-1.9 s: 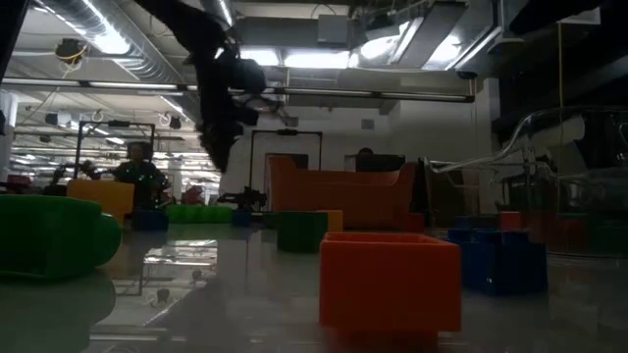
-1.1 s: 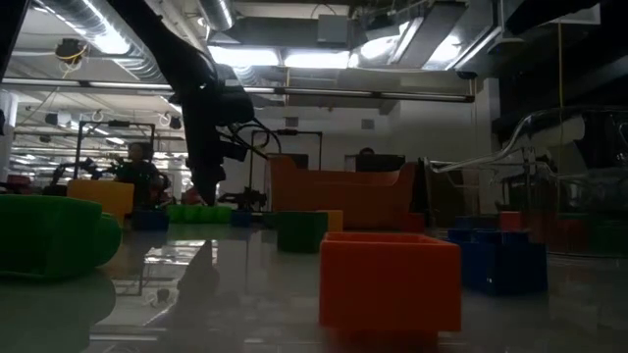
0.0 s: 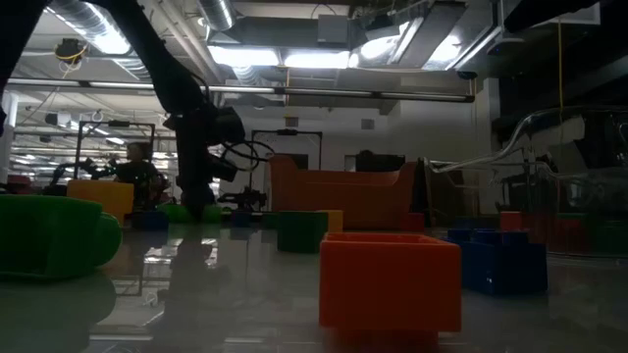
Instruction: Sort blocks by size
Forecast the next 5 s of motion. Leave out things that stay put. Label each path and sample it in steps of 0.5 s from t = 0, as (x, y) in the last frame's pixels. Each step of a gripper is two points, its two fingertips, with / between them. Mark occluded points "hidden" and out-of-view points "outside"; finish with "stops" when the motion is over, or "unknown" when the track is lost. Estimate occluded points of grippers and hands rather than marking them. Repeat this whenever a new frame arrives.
long light green block: (190, 214) (194, 184) (277, 123) (311, 123) (312, 133) (304, 143) (312, 158) hidden hidden hidden hidden
robot's left gripper: (194, 217)/(195, 222) (207, 187)/(207, 188) (292, 118)/(292, 118) (320, 131)/(325, 130) (303, 140)/(312, 141) (299, 147)/(308, 149) (301, 145)/(310, 147) (304, 128)/(312, 129) (279, 107)/(283, 104) (274, 94)/(272, 84) (270, 83)/(266, 69)
robot's right gripper: outside/(511, 11) outside/(511, 12) outside/(503, 6) outside (471, 44)/(446, 72) (440, 80)/(425, 97) (333, 89)/(348, 86) (308, 101)/(318, 107) (374, 61)/(356, 89) (482, 126)/(424, 148) (522, 168)/(452, 191)

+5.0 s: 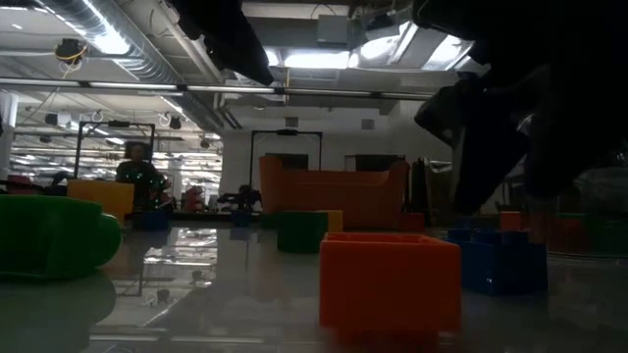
blue square block: (498, 262) (491, 262) (463, 216) (474, 136) (501, 105) (513, 158) (511, 214) (510, 226) stops
dark green block: (301, 231) (301, 231) (301, 231) (301, 231) (301, 231) (301, 231) (301, 231) (303, 231) (354, 176) (416, 82) (464, 126)
robot's left gripper: (270, 83)/(266, 69) (268, 98)/(264, 86) (266, 123)/(263, 113) (274, 119)/(271, 107) (278, 118)/(276, 107) (307, 150)/(298, 141) (304, 221)/(287, 223) (310, 223)/(295, 226) (340, 189)/(334, 187) (417, 69)/(421, 60) (478, 107)/(488, 101)
robot's right gripper: (522, 168)/(452, 191) (501, 250)/(439, 248) (473, 199)/(434, 206) (481, 75)/(449, 86) (517, 73)/(497, 70) (550, 112)/(517, 103) (578, 118)/(534, 110) (574, 119)/(531, 111) (601, 115)/(551, 109) outside/(603, 88) outside/(582, 76)

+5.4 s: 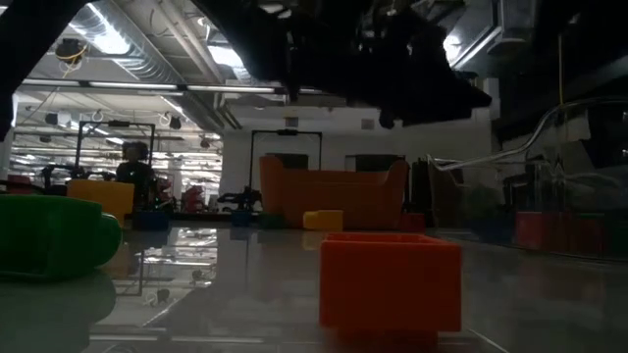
dark green block: (471, 204) (466, 225) (466, 225) (466, 225) hidden (466, 225) stops
orange square block: (390, 288) (390, 288) (390, 288) (390, 288) (390, 288) (422, 148) (467, 43) (524, 68) (585, 164) (622, 224) (622, 228)
robot's left gripper: (472, 111)/(490, 100) (348, 90)/(346, 76) (263, 89)/(249, 71) (245, 120)/(227, 105) (239, 121)/(218, 104) (222, 114)/(199, 94) (139, 124)/(100, 102) (129, 120)/(83, 95) (117, 123)/(66, 99) (79, 158)/outside (43, 220)/outside
robot's right gripper: (578, 40)/(540, 38) outside outside/(342, 48) (310, 128)/(325, 165) (326, 270)/(333, 249) (356, 190)/(351, 192) outside/(431, 7) (504, 65)/(492, 62) (571, 143)/(545, 132) (582, 148)/(543, 132) (583, 148)/(543, 132)

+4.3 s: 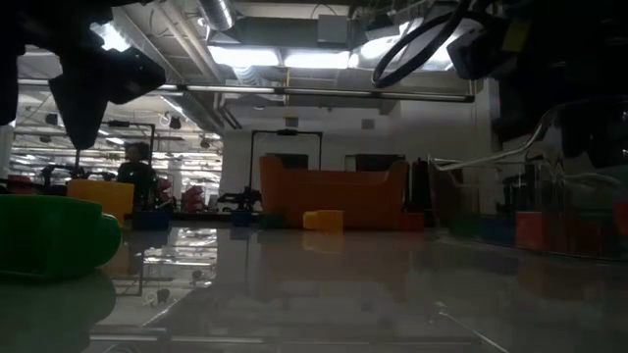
long light green block: (56, 237) (54, 238) (52, 238) (128, 153) (306, 93) (318, 130) (315, 154) hidden hidden hidden hidden
robot's left gripper: (86, 146)/(16, 125) (55, 193)/outside (35, 254)/outside (126, 177)/(75, 164) (327, 107)/(324, 105) (322, 132)/(326, 134) (315, 160)/(321, 163) stops
robot's right gripper: (577, 147)/(542, 132) (583, 148)/(543, 132) (583, 148)/(543, 131) (490, 75)/(467, 69) (454, 18)/(452, 19) (426, 75)/(436, 77) (409, 144)/(426, 146) (406, 177)/(425, 178) (406, 187)/(424, 189) (398, 212)/(416, 210) (403, 218)/(417, 215)

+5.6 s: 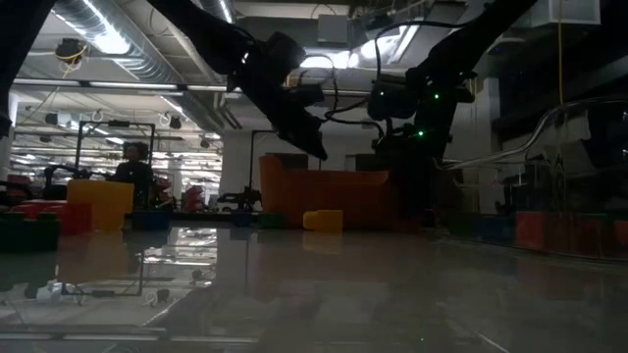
small red block: (412, 222) (408, 177) (444, 127) (518, 119) (576, 148) (591, 223) (589, 232) stops
blue block: (150, 220) (150, 220) (150, 220) (150, 220) (150, 220) (150, 220) (149, 220) (212, 182) (317, 119) (387, 143) (449, 189)
robot's left gripper: (318, 153)/(326, 158) (313, 118)/(320, 120) (257, 149)/(261, 147) (185, 158)/(191, 158) (154, 190)/(159, 195) (150, 212)/(156, 219) (151, 220)/(156, 224) (185, 221)/(189, 222) (312, 154)/(317, 139) (402, 57)/(407, 42) (489, 106)/(506, 93)
robot's right gripper: (401, 215)/(410, 216) (403, 166)/(409, 171) (438, 99)/(436, 111) (533, 105)/(523, 112) (581, 101)/(560, 110) (585, 99)/(556, 112) (585, 99)/(556, 112) (585, 99)/(556, 112) (581, 99)/(552, 112) (551, 72)/(525, 85) (521, 40)/(501, 52)

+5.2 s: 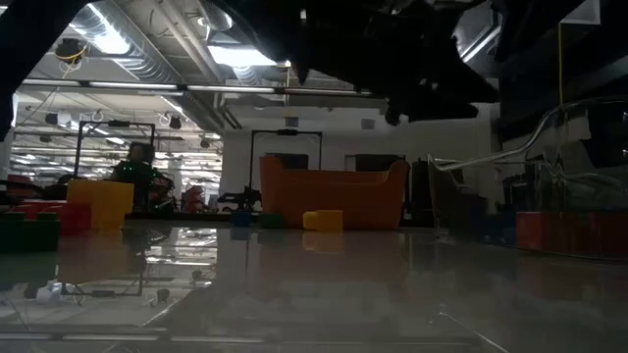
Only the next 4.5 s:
blue block: (473, 208) (471, 215) (469, 223) stops
small blue block: (240, 219) (240, 219) (240, 219) (240, 219) (240, 219) (248, 199) (255, 179) (263, 159) (361, 84) (437, 52)
robot's left gripper: (478, 110)/(497, 96) (339, 103)/(342, 96) (242, 150)/(242, 149) (237, 189)/(234, 194) (248, 211)/(245, 218) (242, 221)/(239, 227) (243, 209)/(241, 213) (267, 163)/(267, 162) (358, 53)/(358, 40) (484, 94)/(494, 85)
robot's right gripper: (523, 41)/(502, 53) (524, 42)/(504, 54) (525, 42)/(504, 54) (522, 41)/(501, 53) (521, 40)/(500, 53) (521, 40)/(501, 53) (521, 40)/(501, 53) (521, 40)/(501, 53) (509, 40)/(492, 51) (507, 39)/(491, 50)

